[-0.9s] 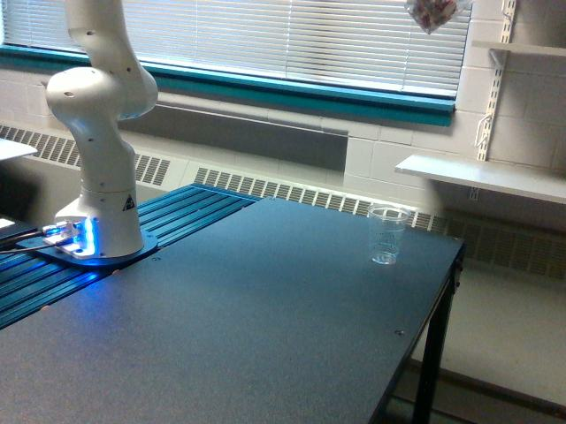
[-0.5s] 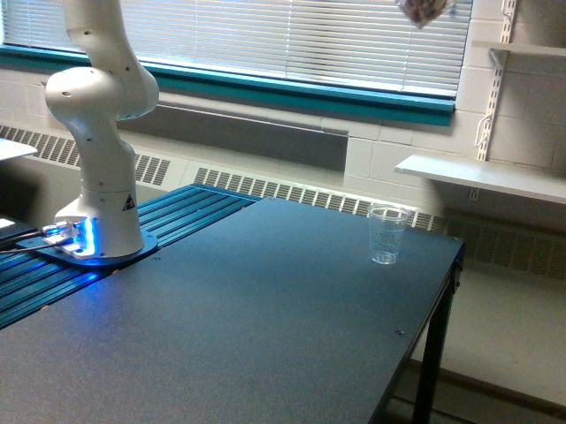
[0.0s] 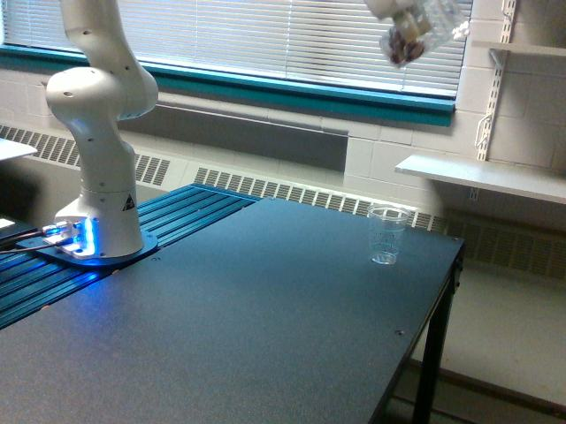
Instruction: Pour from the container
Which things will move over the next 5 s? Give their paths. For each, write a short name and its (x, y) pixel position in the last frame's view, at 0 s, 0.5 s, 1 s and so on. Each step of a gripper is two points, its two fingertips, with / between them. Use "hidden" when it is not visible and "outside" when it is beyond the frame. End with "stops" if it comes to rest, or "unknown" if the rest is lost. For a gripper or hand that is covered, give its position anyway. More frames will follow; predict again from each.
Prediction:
clear plastic container: (426, 26) (417, 39) (409, 53) (396, 97) (384, 132) (383, 145) (384, 154) (385, 163) (390, 165) (395, 165) (391, 169)
clear printed plastic cup: (386, 233) (386, 233) (386, 233) (386, 233) (386, 233) (386, 233) (386, 233) (386, 233) (386, 233) (387, 235) (391, 245)
wrapped candies: (403, 48) (396, 56) (387, 68) (376, 108) (364, 138) (365, 149) (369, 155) (373, 162) (382, 163) (390, 169) (393, 206)
gripper: (422, 34)/(424, 34) (414, 42)/(415, 40) (403, 55)/(404, 53) (390, 104)/(392, 102) (375, 141)/(377, 140) (370, 147)/(372, 146) (377, 147)/(379, 146) (377, 161)/(380, 160) (375, 175)/(378, 173) (389, 161)/(392, 160) (388, 160)/(392, 158)

